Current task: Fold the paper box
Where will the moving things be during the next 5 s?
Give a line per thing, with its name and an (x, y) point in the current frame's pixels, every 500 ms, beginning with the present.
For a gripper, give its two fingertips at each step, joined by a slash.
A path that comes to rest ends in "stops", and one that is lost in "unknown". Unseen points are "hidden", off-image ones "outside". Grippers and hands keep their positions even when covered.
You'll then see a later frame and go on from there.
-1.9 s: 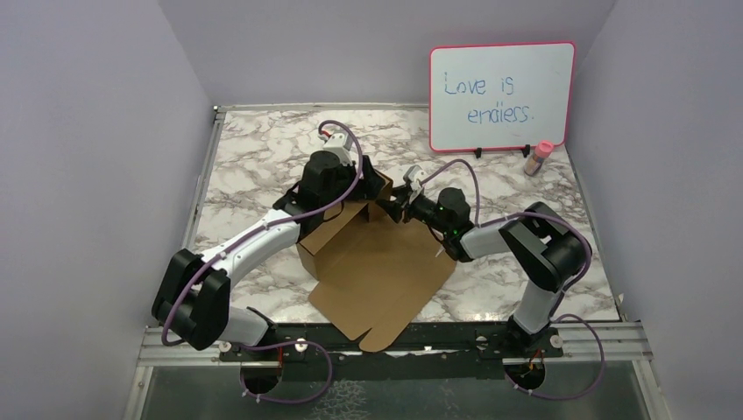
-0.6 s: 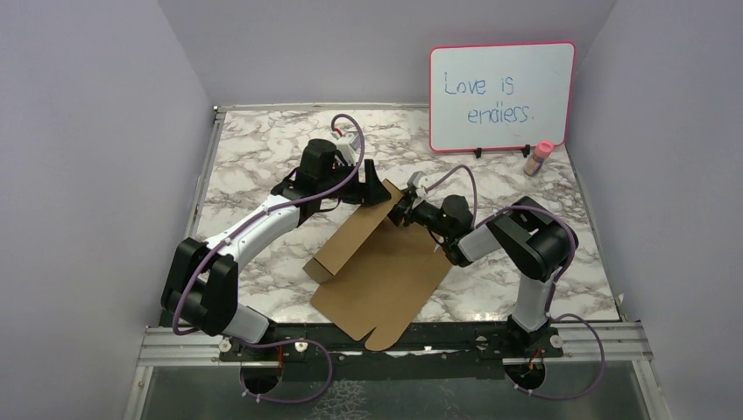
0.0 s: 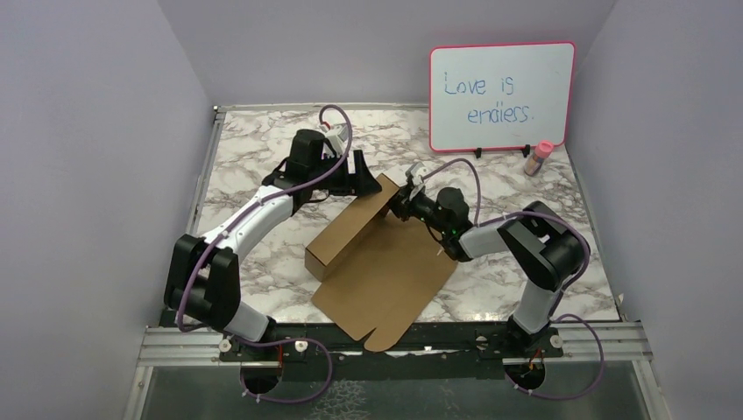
robot's left gripper: (360, 186)/(380, 187) (354, 171)/(374, 171) (360, 180)/(379, 180) (364, 185)/(381, 185) (365, 186)/(382, 186) (364, 183)/(380, 183) (362, 184)/(378, 185) (354, 186)/(374, 187) (334, 168)/(359, 173) (356, 186)/(385, 200) (355, 188)/(378, 205)
robot's right gripper: (380, 194)/(383, 191) (379, 191)/(385, 186) (377, 193)/(385, 187) (382, 190)/(386, 188) (384, 187)/(388, 185) (388, 184)/(391, 182) (388, 183)/(396, 180) (388, 195)/(408, 187) (395, 204)/(419, 193) (415, 207)/(444, 198) (429, 203)/(460, 200)

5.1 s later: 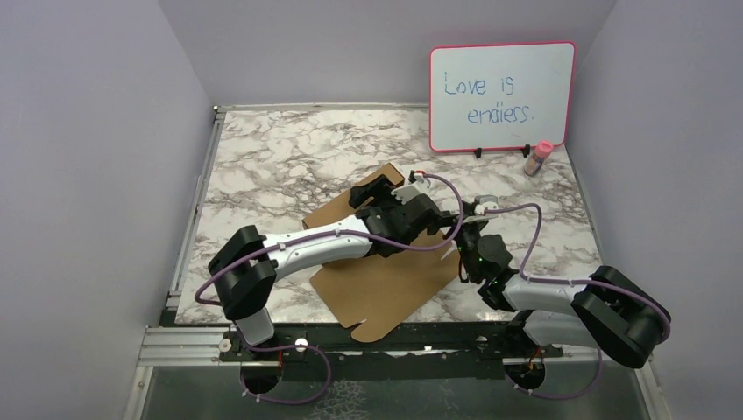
brown cardboard box: (378, 252) (376, 245) (374, 238) (366, 226) (358, 214) (358, 211) (359, 211) (359, 211) (362, 203) (366, 192) (362, 192)
robot's left gripper: (353, 188)/(370, 203) (353, 188)/(358, 193) (333, 177)/(334, 178) (315, 181)/(316, 182) (313, 215)/(315, 214) (316, 216)/(330, 211) (265, 180)/(298, 174) (248, 185)/(284, 180) (245, 186)/(281, 181) (243, 186)/(280, 182) (240, 180)/(278, 176)
robot's right gripper: (430, 202)/(461, 200) (441, 195)/(472, 193) (438, 187)/(470, 183) (439, 151)/(477, 144) (418, 176)/(454, 164) (395, 172)/(427, 156) (356, 166)/(388, 148) (356, 170)/(377, 155) (373, 167)/(375, 165) (369, 149)/(369, 148) (362, 148)/(362, 148)

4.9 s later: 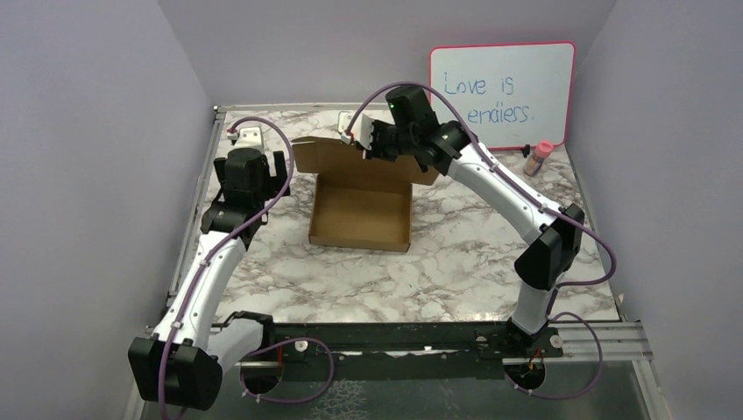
robot's left gripper: (239, 181)/(277, 177) (256, 169)/(294, 174) (264, 159)/(299, 175) (275, 149)/(300, 170) (289, 147)/(301, 163) (300, 157)/(303, 162) (304, 162)/(304, 162) (307, 162)/(307, 162) (311, 160)/(311, 160) (321, 160)/(321, 160) (317, 156)/(321, 157)
robot's right gripper: (364, 148)/(364, 147) (359, 154)/(359, 146) (398, 151)/(404, 124) (425, 159)/(433, 134) (422, 162)/(427, 141) (423, 159)/(426, 148) (422, 157)/(422, 155) (419, 153)/(420, 153) (417, 150)/(418, 150) (423, 148)/(423, 148) (419, 152)/(432, 151)

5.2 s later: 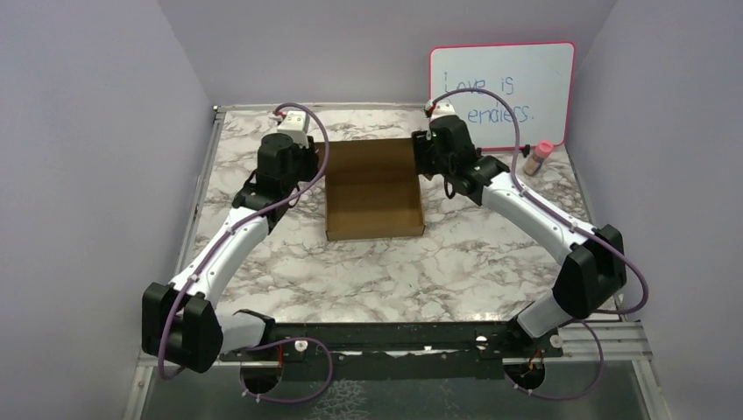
robot's left gripper: (307, 155)/(316, 156) (279, 162)/(299, 166) (294, 163)/(309, 170) (304, 167)/(308, 169) (286, 157)/(298, 164) (302, 158)/(305, 161) (307, 158)/(307, 158) (319, 159)/(319, 159) (323, 161)/(323, 161) stops
robot's right gripper: (418, 157)/(437, 154) (428, 161)/(452, 147) (425, 167)/(439, 153) (427, 161)/(430, 158) (426, 160)/(429, 158) (426, 160)/(428, 159) (428, 157)/(429, 157) (431, 155)/(431, 155) (428, 151)/(429, 151) stops

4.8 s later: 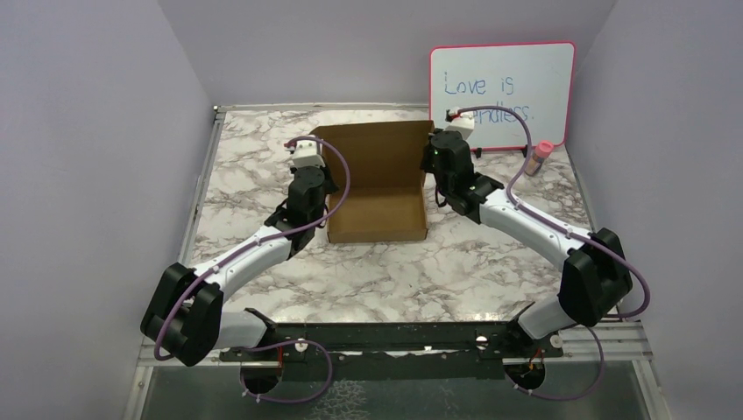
brown cardboard box: (375, 180) (376, 183) (377, 189) (379, 197) (379, 198) (378, 195) (378, 195) (378, 196) (378, 201) stops
robot's left gripper: (325, 164)/(325, 164) (328, 168)/(328, 168) (328, 182)/(329, 182) (327, 205)/(332, 204) (313, 220)/(332, 217) (293, 222)/(320, 218) (295, 198)/(328, 192) (304, 201)/(330, 195) (313, 220)/(332, 214) (314, 226)/(332, 221) (313, 211)/(333, 205)
robot's right gripper: (427, 147)/(429, 148) (426, 151)/(428, 151) (426, 164)/(428, 164) (430, 188)/(435, 189) (432, 202)/(447, 205) (431, 201)/(463, 200) (424, 164)/(456, 162) (420, 190)/(448, 188) (418, 207)/(441, 205) (419, 214)/(440, 214) (419, 205)/(440, 205)

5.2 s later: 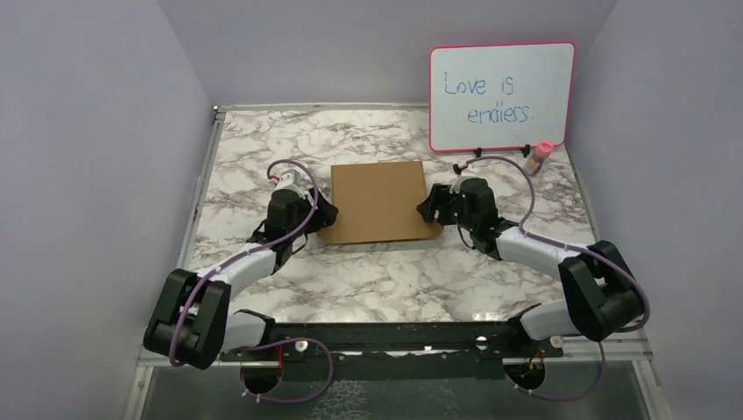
brown cardboard box: (378, 204) (378, 204) (376, 209) (377, 211) (377, 211) (377, 211) (377, 211) (378, 210) (377, 209) (370, 213) (365, 219)
robot's left gripper: (317, 214)/(336, 208) (325, 215)/(337, 211) (327, 217)/(337, 214) (316, 211)/(335, 205) (286, 176)/(318, 169) (269, 189)/(303, 187) (266, 192)/(300, 190) (266, 193)/(300, 191) (264, 193)/(299, 190) (262, 187)/(297, 184) (246, 164)/(284, 161)
robot's right gripper: (420, 206)/(438, 205) (420, 214)/(430, 213) (418, 221)/(425, 220) (420, 224)/(434, 221) (390, 224)/(406, 213) (373, 256)/(381, 233) (368, 251)/(369, 231) (370, 234)/(371, 229) (372, 228)/(372, 227) (367, 223)/(367, 223) (372, 215)/(372, 215)

